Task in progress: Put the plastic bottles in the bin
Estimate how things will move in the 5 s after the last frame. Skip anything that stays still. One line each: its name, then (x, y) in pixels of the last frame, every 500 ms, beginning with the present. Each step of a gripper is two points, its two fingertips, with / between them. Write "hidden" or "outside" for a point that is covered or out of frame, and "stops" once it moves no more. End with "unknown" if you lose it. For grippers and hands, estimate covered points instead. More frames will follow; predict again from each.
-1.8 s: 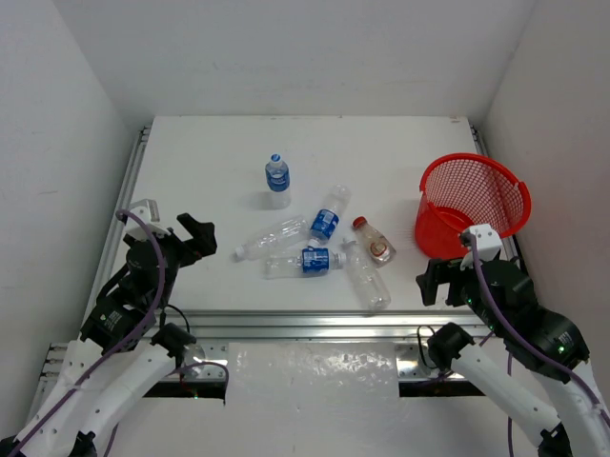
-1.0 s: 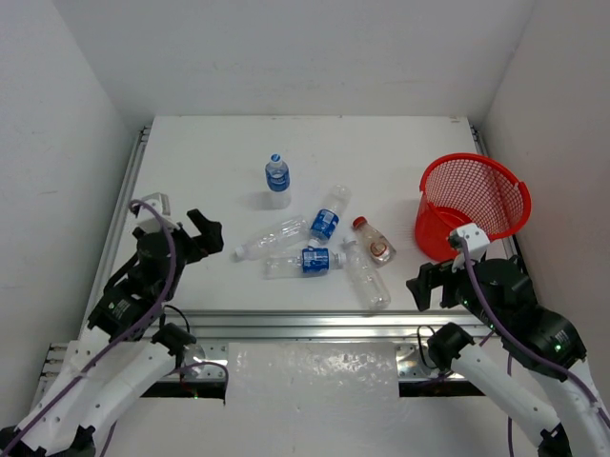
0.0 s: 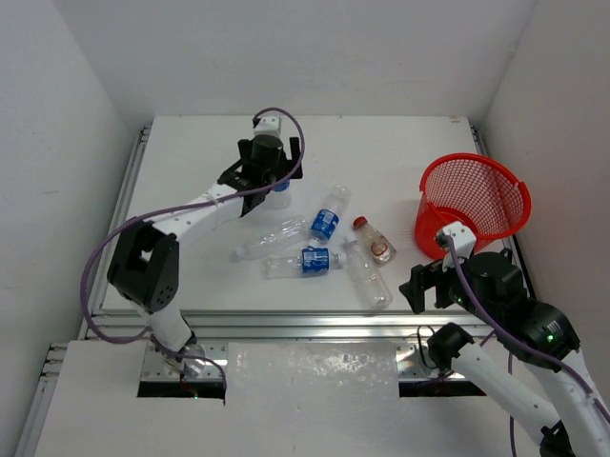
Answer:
blue-label bottle with blue cap: (278, 182) (278, 182) (290, 205) (305, 239) (319, 234) (353, 189) hidden hidden (458, 210) (458, 210) hidden
robot's left gripper: (261, 162)/(293, 161) (271, 161)/(281, 161) (273, 146)/(284, 144) (286, 216)/(294, 218) (292, 216)/(297, 221) (205, 183)/(235, 177) (223, 206)/(257, 203) (227, 227)/(260, 218) (233, 250)/(260, 228) (259, 243)/(291, 231) (270, 259)/(297, 240)
robot's right gripper: (401, 286)/(434, 270) (399, 287)/(431, 270) (378, 277)/(403, 253) (314, 261)/(328, 228) (300, 260)/(304, 245) (417, 185)/(435, 183) (477, 177)/(495, 181) (472, 159)/(514, 172) (433, 182)/(470, 190) (415, 190)/(452, 193) (412, 191)/(449, 194)

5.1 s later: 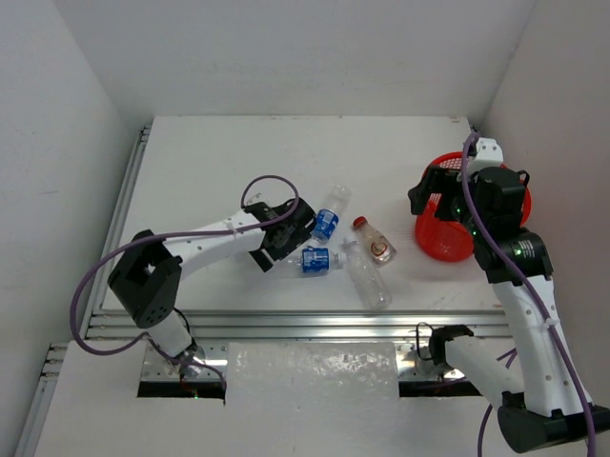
blue-label bottle with white cap: (304, 263) (305, 281) (304, 288) (315, 254) (339, 225) (460, 164) (464, 197) (451, 218) (448, 225) stops
clear unlabelled bottle: hidden (274, 236) (274, 236) hidden hidden (274, 238) (274, 238) (274, 238) (274, 238) (278, 219) (283, 194)
robot's left gripper: (271, 262)/(297, 243) (278, 282)/(301, 265) (287, 285)/(296, 278) (304, 232)/(313, 231) (312, 220)/(336, 228) (233, 216)/(268, 205) (238, 218)/(277, 211) (248, 200)/(285, 208) (259, 219)/(284, 238) (255, 230)/(262, 232) (273, 191)/(283, 193)
robot's right gripper: (412, 192)/(449, 194) (408, 193)/(444, 194) (378, 207)/(407, 199) (335, 260)/(341, 247) (310, 270)/(312, 261) (436, 174)/(457, 178) (463, 174)/(500, 187) (455, 166)/(494, 179) (415, 191)/(448, 193) (402, 198)/(435, 195) (337, 207)/(344, 195)

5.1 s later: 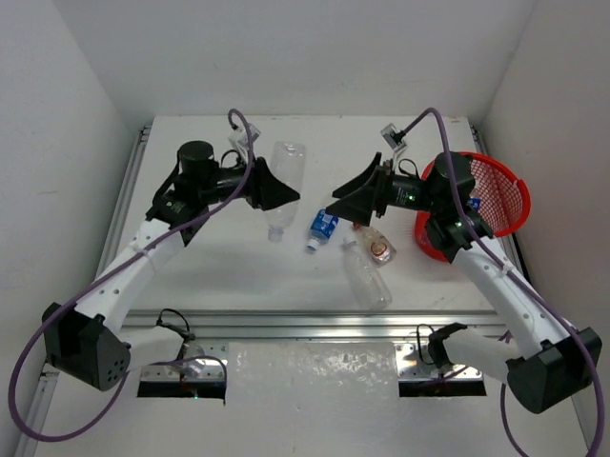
clear unlabelled bottle: (284, 189) (297, 207) (367, 183) (470, 161) (465, 183) (448, 194) (443, 197) stops
blue-label bottle with white cap: (328, 218) (328, 218) (328, 218) (328, 218) (328, 218) (328, 218) (328, 218) (326, 220) (329, 227) (338, 226) (418, 193)
robot's left gripper: (290, 190)/(297, 194) (312, 215)/(312, 221) (284, 199)/(303, 208) (246, 237)/(274, 243) (249, 238)/(276, 245) (285, 229)/(312, 233) (308, 223)/(331, 227) (303, 229)/(318, 230) (327, 251)/(327, 262) (336, 252)/(335, 262) (265, 224)/(292, 230)
robot's right gripper: (327, 208)/(333, 194) (299, 201)/(305, 185) (343, 163)/(351, 161) (499, 141)/(511, 148) (472, 147)/(507, 166) (459, 150)/(496, 165) (406, 213)/(435, 214) (386, 241)/(404, 236) (376, 223)/(382, 213) (331, 238)/(332, 225) (442, 148)/(461, 152)

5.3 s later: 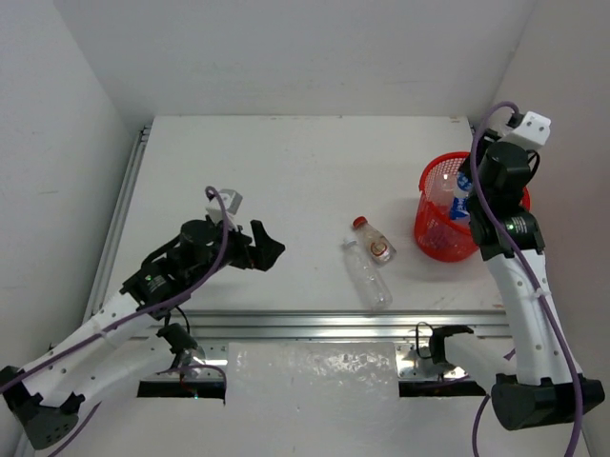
blue-label bottle with white cap: (479, 167) (465, 198) (460, 203) (460, 201) (459, 200) (461, 199) (463, 199) hidden (460, 202) (459, 207) (458, 211)
clear bottle with blue-white cap: (367, 275) (367, 275) (367, 275) (367, 275) (361, 271) (297, 242) (313, 233) (386, 189) hidden hidden (471, 195)
robot's left gripper: (253, 239)/(282, 246) (252, 248)/(281, 256) (273, 260)/(302, 263) (347, 277)/(381, 270) (346, 285)/(366, 280) (288, 261)/(303, 258) (314, 252)/(321, 262) (285, 228)/(314, 232) (240, 251)/(274, 255) (236, 252)/(270, 257) (263, 256)/(296, 259)
robot's right gripper: (482, 151)/(500, 159) (459, 191)/(476, 200) (469, 166)/(506, 188) (456, 190)/(496, 204) (450, 201)/(489, 212) (357, 220)/(375, 213) (305, 242)/(312, 226) (349, 188)/(365, 183) (484, 152)/(504, 162) (459, 190)/(477, 198) (466, 165)/(501, 184)

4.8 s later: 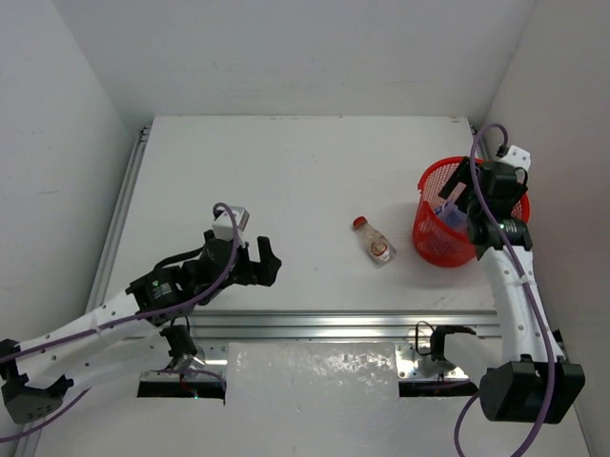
clear bottle with blue-white cap: (472, 195) (470, 195) (469, 193) (463, 193) (455, 193) (449, 192) stops
small red-capped bottle: (375, 241) (375, 241) (375, 241) (359, 242) (340, 244) (325, 247) (354, 230) (392, 190) hidden hidden hidden
robot's left gripper: (244, 255)/(278, 261) (301, 256)/(333, 249) (355, 249)/(384, 235) (369, 246)/(371, 244) (305, 244)/(311, 246) (323, 245)/(326, 251) (325, 238)/(339, 262) (236, 237)/(271, 237) (227, 249)/(262, 251) stops
robot's right gripper: (453, 184)/(487, 202) (477, 166)/(515, 187) (453, 194)/(490, 207) (436, 206)/(472, 214) (382, 221)/(392, 212) (339, 263)/(335, 237) (329, 243)/(330, 233) (447, 161)/(462, 163) (516, 181)/(530, 188) (493, 187)/(530, 205) (496, 173)/(534, 192)

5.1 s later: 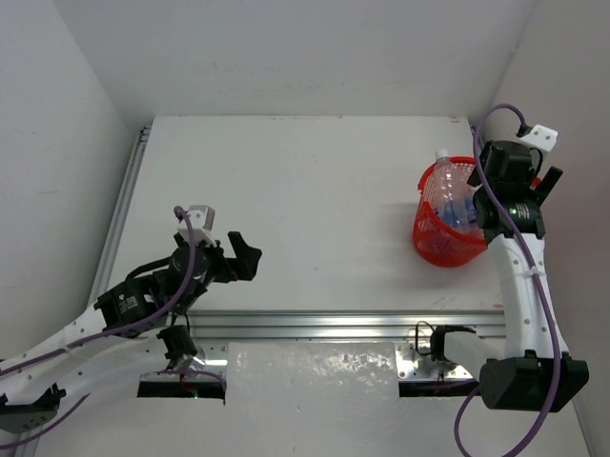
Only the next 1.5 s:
robot's left gripper: (225, 249)/(260, 251) (198, 237)/(236, 229) (153, 241)/(190, 225) (149, 245)/(183, 229)
robot's right gripper: (493, 173)/(532, 192) (448, 210)/(490, 215) (456, 285)/(499, 280) (465, 288)/(508, 287)

